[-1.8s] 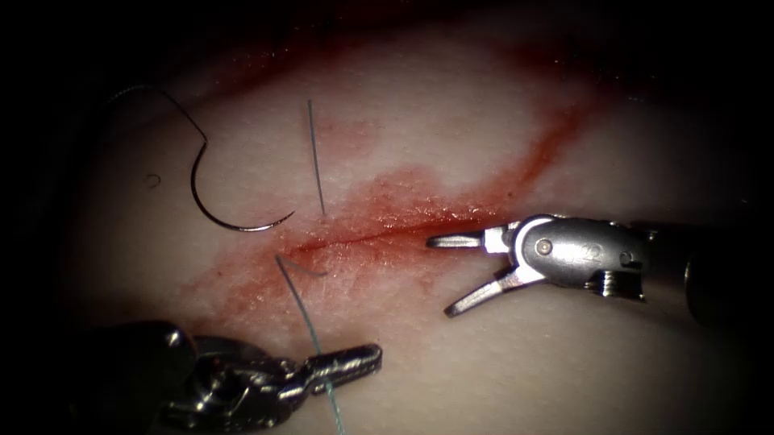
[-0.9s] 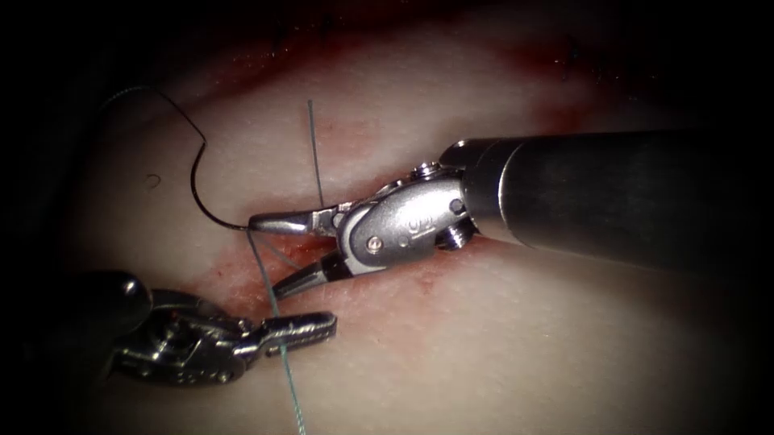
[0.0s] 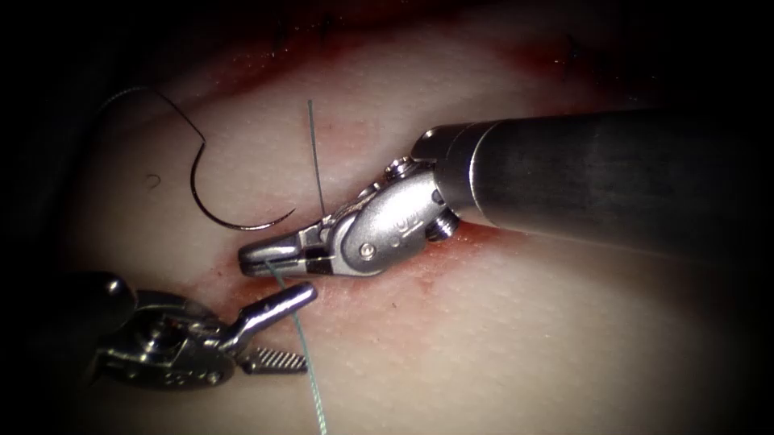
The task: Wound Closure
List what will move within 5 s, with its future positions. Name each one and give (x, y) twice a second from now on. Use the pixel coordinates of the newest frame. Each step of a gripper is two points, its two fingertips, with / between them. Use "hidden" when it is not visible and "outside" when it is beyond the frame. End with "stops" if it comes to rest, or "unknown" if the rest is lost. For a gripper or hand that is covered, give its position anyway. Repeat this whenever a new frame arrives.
teal suture thread: (282, 280) (317, 272) (317, 269) (317, 268) (317, 268) (313, 270) (282, 258) (248, 225) (229, 214) (217, 212) (228, 214)
left gripper: (314, 289)/(307, 365) (347, 335)/(342, 414) (386, 392)/(386, 421) (386, 409)/(388, 419) outside (301, 381)/(304, 396) (239, 350)/(242, 365) (162, 297)/(166, 311) (145, 272)/(149, 285) (146, 263)/(150, 276) (172, 289)/(175, 303)
right gripper: (239, 253)/(242, 268) (281, 231)/(283, 244) (287, 220)/(289, 232) (289, 215)/(291, 228) (290, 214)/(292, 227) (294, 214)/(297, 227) (314, 217)/(316, 230) (330, 222)/(348, 285) (347, 198)/(359, 242) (346, 174)/(347, 186) (267, 180)/(270, 191)

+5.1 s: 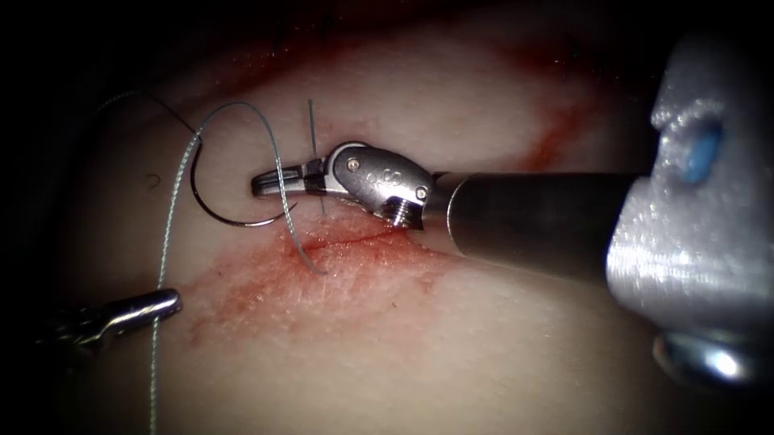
teal suture thread: (230, 214) (251, 210) (270, 210) (286, 215) (297, 226) (266, 235) (243, 237) (246, 233) (252, 231) (271, 236) (296, 237)
left gripper: (177, 295)/(180, 308) (204, 247)/(209, 260) (237, 239)/(242, 252) (274, 257)/(277, 270) (296, 269)/(299, 282) (257, 214)/(261, 230) (235, 167)/(241, 184) (255, 155)/(260, 170) (272, 154)/(277, 169) (279, 200)/(283, 214) (299, 247)/(302, 261)
right gripper: (252, 181)/(254, 192) (242, 172)/(244, 184) (238, 166)/(243, 193) (237, 162)/(246, 214) (244, 165)/(254, 231) (247, 200)/(262, 263) (247, 224)/(267, 285) (248, 222)/(270, 283) (252, 214)/(274, 276) (264, 184)/(281, 246) (290, 169)/(300, 224)

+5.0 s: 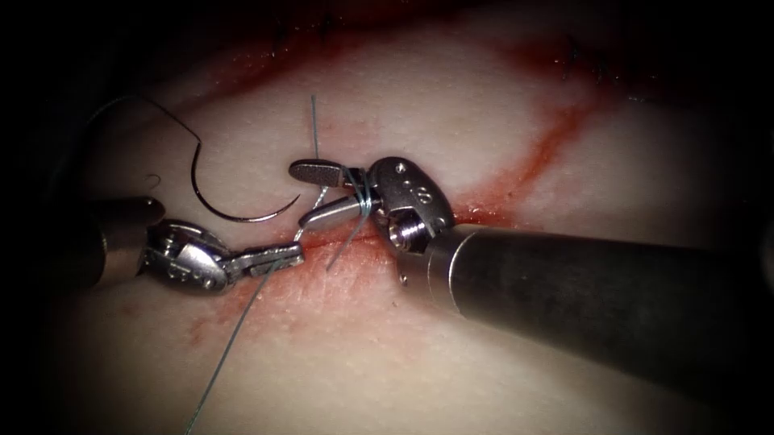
teal suture thread: (296, 237) (293, 236) (289, 231) (287, 221) (285, 217) (281, 217) (278, 217) (277, 220) (256, 227) (243, 199) (235, 171)
left gripper: (299, 247)/(302, 261) (305, 232)/(308, 247) (307, 213)/(310, 226) (305, 196)/(309, 210) (305, 182)/(310, 197) (304, 180)/(307, 195) (302, 181)/(306, 196) (296, 180)/(300, 196) (272, 160)/(277, 174) (267, 71)/(272, 83) (264, 0)/(269, 10)
right gripper: (290, 169)/(300, 224) (302, 162)/(301, 213) (309, 152)/(300, 200) (317, 138)/(302, 183) (329, 126)/(310, 166) (318, 127)/(296, 164) (306, 126)/(285, 161) (284, 135)/(282, 143) (298, 182)/(294, 191) (307, 215)/(303, 224) (316, 248)/(311, 258)

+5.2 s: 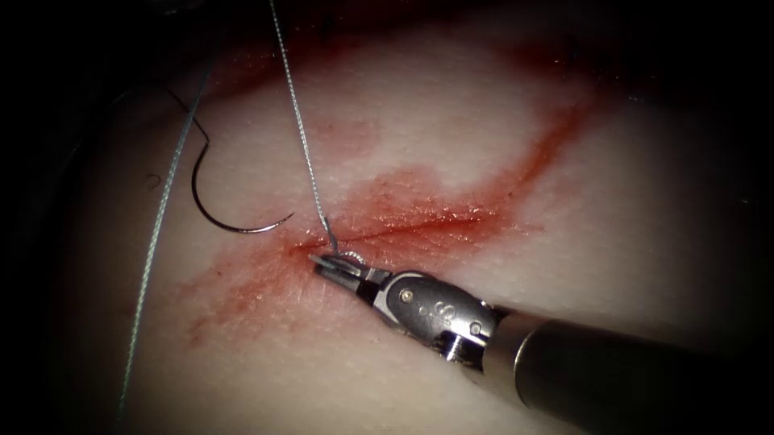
teal suture thread: (239, 163) (250, 164) (267, 170) (271, 179) (273, 184) (271, 193) (259, 211) (262, 238) (285, 266) (297, 269) (294, 261)
left gripper: outside outside outside outside outside outside (273, 56)/(278, 71) (258, 188)/(260, 204) (267, 265)/(267, 281) (288, 267)/(288, 281) (287, 233)/(287, 248)
right gripper: (319, 259)/(314, 269) (322, 269)/(317, 280) (321, 282)/(316, 293) (313, 309)/(308, 320) (312, 322)/(308, 335) (324, 323)/(319, 358) (343, 286)/(337, 345) (319, 250)/(320, 286) (281, 208)/(280, 220) (278, 202)/(278, 215) (291, 219)/(292, 232)

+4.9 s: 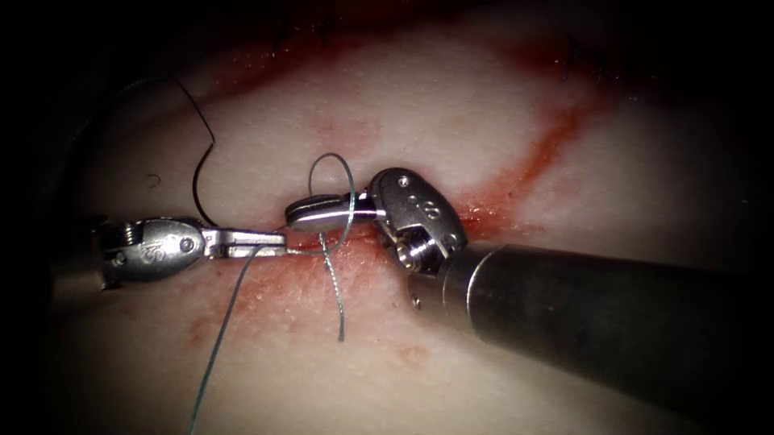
teal suture thread: (295, 261) (290, 259) (295, 263) (291, 265) (293, 273) (296, 283) (305, 293) (314, 304) (317, 305) (315, 299) (314, 296)
left gripper: (285, 238)/(285, 253) (295, 202)/(295, 216) (293, 207)/(293, 221) (282, 213)/(282, 227) (277, 239)/(277, 254) (275, 271)/(275, 285) outside outside outside outside outside
right gripper: (288, 209)/(288, 222) (310, 282)/(318, 292) (318, 299)/(365, 329) (314, 309)/(370, 339) (316, 317)/(351, 336) (319, 325)/(329, 331) (316, 291)/(326, 298) (312, 257)/(324, 265) (308, 233)/(319, 241) (302, 216)/(311, 223) (298, 203)/(306, 210)

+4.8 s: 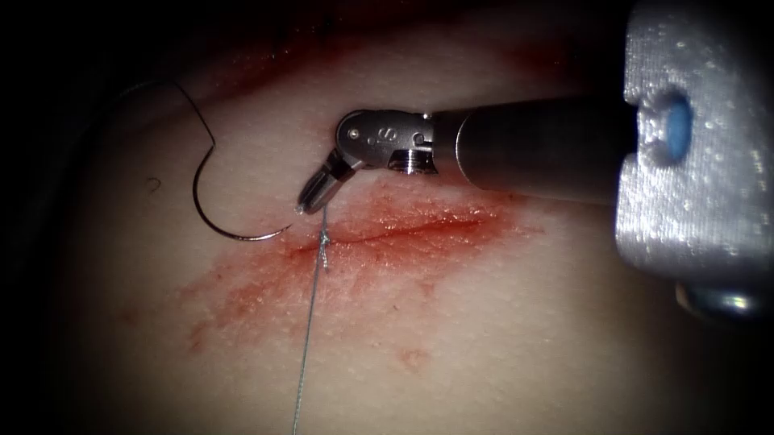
teal suture thread: (314, 296) (314, 296) (314, 296) (316, 285) (285, 265) (254, 245) (224, 224) (224, 208) (236, 211) (290, 236) (305, 251)
left gripper: outside outside outside outside outside outside (269, 149)/(266, 172) (269, 116)/(267, 135) (259, 147)/(258, 162) (317, 202)/(316, 216) (333, 225)/(333, 240)
right gripper: (299, 205)/(307, 213) (296, 199)/(304, 207) (293, 195)/(300, 203) (295, 151)/(327, 204) (270, 173)/(291, 212) (244, 194)/(255, 219) (215, 224)/(218, 236) (179, 245)/(184, 260) (223, 169)/(235, 239) (306, 133)/(318, 198) (332, 155)/(332, 203)

